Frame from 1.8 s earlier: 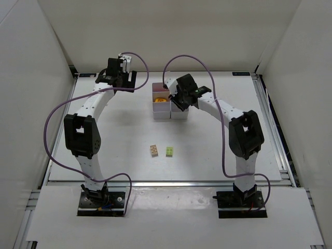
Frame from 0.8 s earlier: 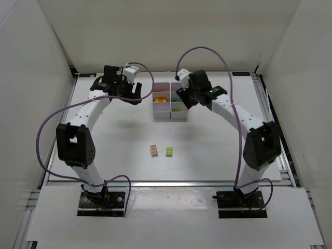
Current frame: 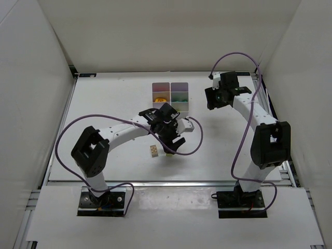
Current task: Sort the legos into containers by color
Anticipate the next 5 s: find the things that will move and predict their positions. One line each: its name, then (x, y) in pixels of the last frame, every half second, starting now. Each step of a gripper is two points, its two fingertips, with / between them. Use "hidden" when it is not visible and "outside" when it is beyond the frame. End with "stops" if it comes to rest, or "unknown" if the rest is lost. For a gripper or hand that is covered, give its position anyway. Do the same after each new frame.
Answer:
lime green lego brick: (170, 151) (170, 151) hidden hidden (170, 150) (170, 149) (174, 120) hidden hidden (175, 108) (175, 109)
robot's left gripper: (171, 141)/(175, 154) (169, 141)/(178, 149) (162, 147)/(172, 153) (164, 151)/(173, 157) (169, 149)/(179, 154) (170, 149)/(175, 152) (176, 115)/(180, 120) (179, 101)/(182, 106) (178, 103)/(181, 108) (177, 103)/(179, 108) (176, 99)/(181, 108)
robot's right gripper: (208, 107)/(218, 104) (209, 108)/(218, 105) (208, 110)/(218, 107) (208, 115)/(217, 112) (208, 115)/(217, 112) (210, 114)/(219, 112) (209, 112)/(217, 109) stops

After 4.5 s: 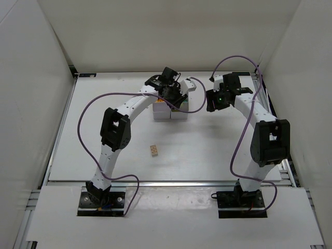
robot's left gripper: (177, 103)/(179, 108) (176, 99)/(181, 108) (162, 94)/(168, 99) (98, 91)/(109, 89) (88, 101)/(100, 98) (87, 104)/(99, 102) (87, 107)/(99, 104) (87, 108)/(99, 105) (86, 109)/(98, 107) (90, 108)/(102, 106) (92, 105)/(104, 102)
robot's right gripper: (208, 110)/(216, 107) (207, 110)/(217, 107) (204, 111)/(212, 107) (163, 141)/(167, 131) (152, 152)/(160, 145) (152, 145)/(161, 140) (150, 147)/(159, 142) (149, 149)/(158, 144) (152, 149)/(157, 146) (150, 133)/(154, 129) (156, 102)/(160, 98)

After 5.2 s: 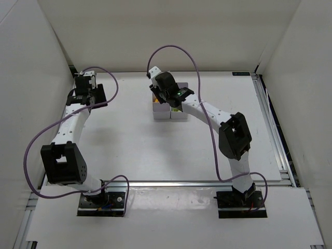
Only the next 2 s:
robot's left gripper: (92, 105)/(104, 102) (93, 104)/(105, 102) (93, 105)/(105, 103) (93, 106)/(107, 103) (113, 100)/(128, 100)
robot's right gripper: (159, 96)/(164, 93) (157, 101)/(161, 97) (157, 104)/(161, 100) (155, 105)/(164, 98) (203, 81)/(216, 77)

